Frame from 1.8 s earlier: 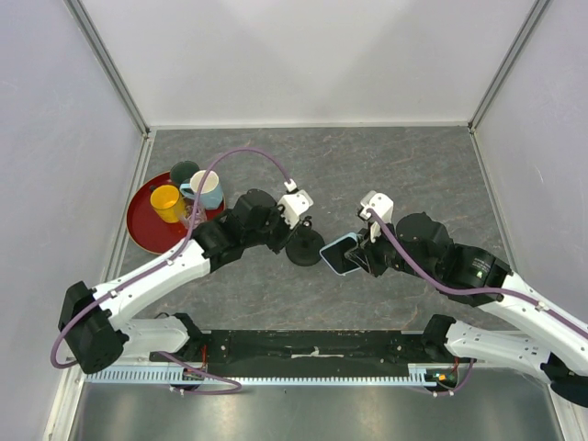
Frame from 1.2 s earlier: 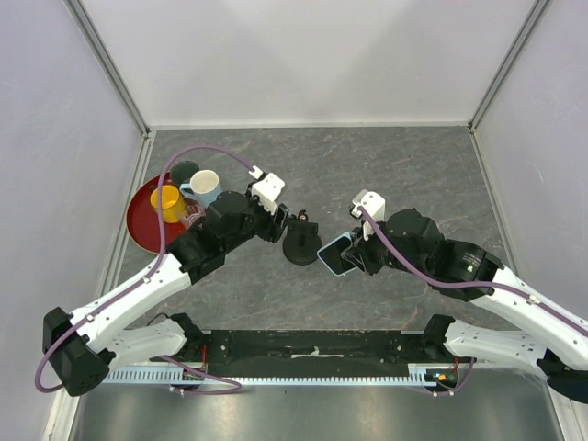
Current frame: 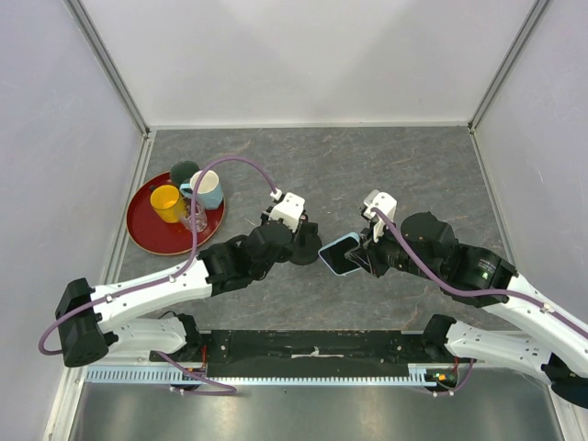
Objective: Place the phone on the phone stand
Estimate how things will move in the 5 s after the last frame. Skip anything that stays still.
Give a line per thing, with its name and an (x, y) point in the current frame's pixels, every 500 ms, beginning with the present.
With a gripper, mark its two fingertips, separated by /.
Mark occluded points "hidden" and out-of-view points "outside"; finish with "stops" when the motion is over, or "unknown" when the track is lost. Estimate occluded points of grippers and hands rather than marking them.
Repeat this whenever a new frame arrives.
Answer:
phone in light blue case: (341, 254) (340, 256) (337, 261) (314, 277) (293, 276) (286, 266) (290, 263) (292, 260) (294, 257) (292, 255) (292, 252)
black phone stand: (304, 239) (304, 240) (303, 250) (308, 261) (311, 267) (313, 271) (313, 271) (309, 269) (306, 266) (302, 264) (300, 261)
robot's left gripper: (283, 226)/(292, 230) (286, 225)/(293, 228) (290, 229)/(290, 229) (298, 247)/(298, 247) (300, 249)/(300, 249) (302, 251)/(302, 251) (302, 250)/(302, 250) (298, 248)/(298, 248) (289, 238)/(289, 238) (280, 235)/(280, 235) (280, 235)/(280, 235)
robot's right gripper: (347, 252)/(349, 250) (345, 254)/(347, 251) (343, 258)/(345, 255) (321, 280)/(321, 276) (288, 273)/(287, 269) (289, 269)/(288, 266) (296, 267)/(295, 263) (300, 266)/(300, 263) (304, 254)/(306, 252) (298, 248)/(301, 247) (296, 245)/(299, 244)

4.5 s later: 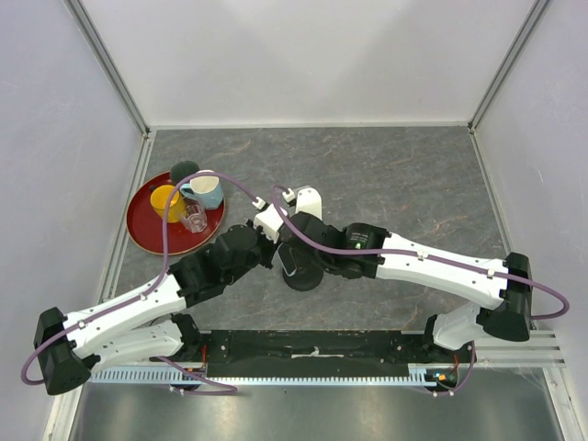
phone in light blue case: (292, 255) (292, 252) (291, 251) (290, 250) (296, 244) (310, 233) (317, 233) (326, 235) (332, 235) (332, 235) (323, 234)
black phone stand: (301, 264) (300, 261) (300, 260) (299, 260) (304, 255) (316, 246) (322, 244) stops
robot's left gripper: (280, 235)/(280, 235) (280, 235)/(280, 235) (280, 235)/(280, 235) (278, 233)/(278, 233) (276, 231)/(276, 231) (237, 209)/(246, 212) (247, 213)/(256, 216) (272, 225)/(279, 230) (276, 227)/(283, 232) stops
robot's right gripper: (298, 248)/(301, 247) (296, 245)/(299, 244) (297, 245)/(300, 243) (297, 244)/(300, 243) (294, 243)/(297, 242) (313, 227)/(317, 227) (327, 240)/(348, 234) (351, 234)/(373, 226) (337, 239)/(368, 228) (326, 222)/(356, 219) (322, 225)/(349, 224)

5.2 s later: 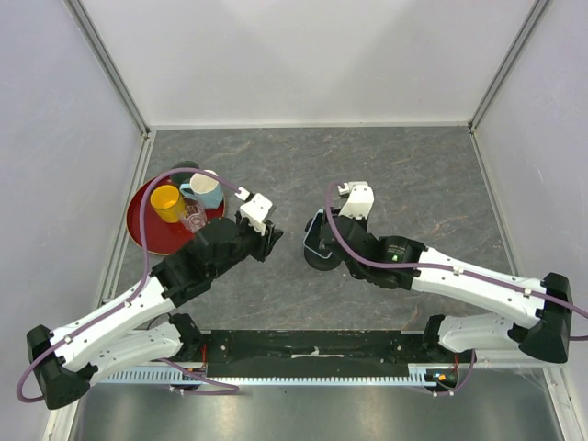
phone in light blue case: (319, 233) (318, 231) (323, 230) (329, 231) (335, 232) (335, 232) (334, 231) hidden hidden (352, 193) (349, 141)
black phone stand: (323, 244) (325, 243) (327, 243) (327, 243) (327, 243) (327, 243) (327, 243) hidden hidden (345, 211) (343, 161)
robot's left gripper: (276, 226)/(282, 230) (283, 230)/(291, 236) (292, 236)/(298, 243) stops
robot's right gripper: (325, 225)/(344, 225) (321, 233)/(352, 226) (339, 227)/(364, 218) (354, 218)/(375, 209) (337, 226)/(369, 220) (328, 220)/(362, 221) (329, 223)/(355, 223) (324, 224)/(353, 222) (325, 225)/(355, 223) (344, 182)/(373, 180) (338, 122)/(363, 122)

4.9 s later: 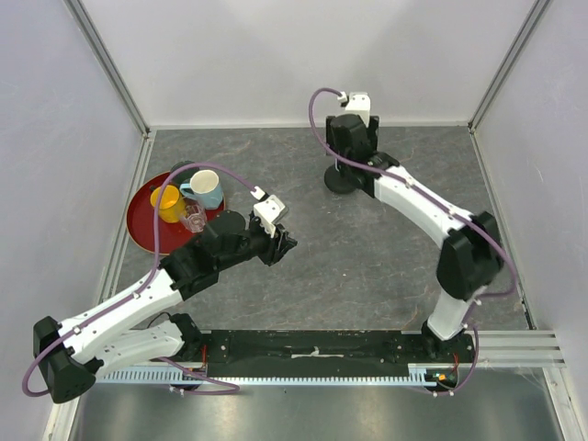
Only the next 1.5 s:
phone in light blue case: (348, 148) (350, 124) (350, 118) (350, 118)
black phone stand: (343, 168) (343, 144) (344, 139) (344, 139)
robot's right gripper: (340, 137)/(367, 137) (341, 108)/(366, 108) (338, 108)/(366, 109) (365, 128)/(399, 132)

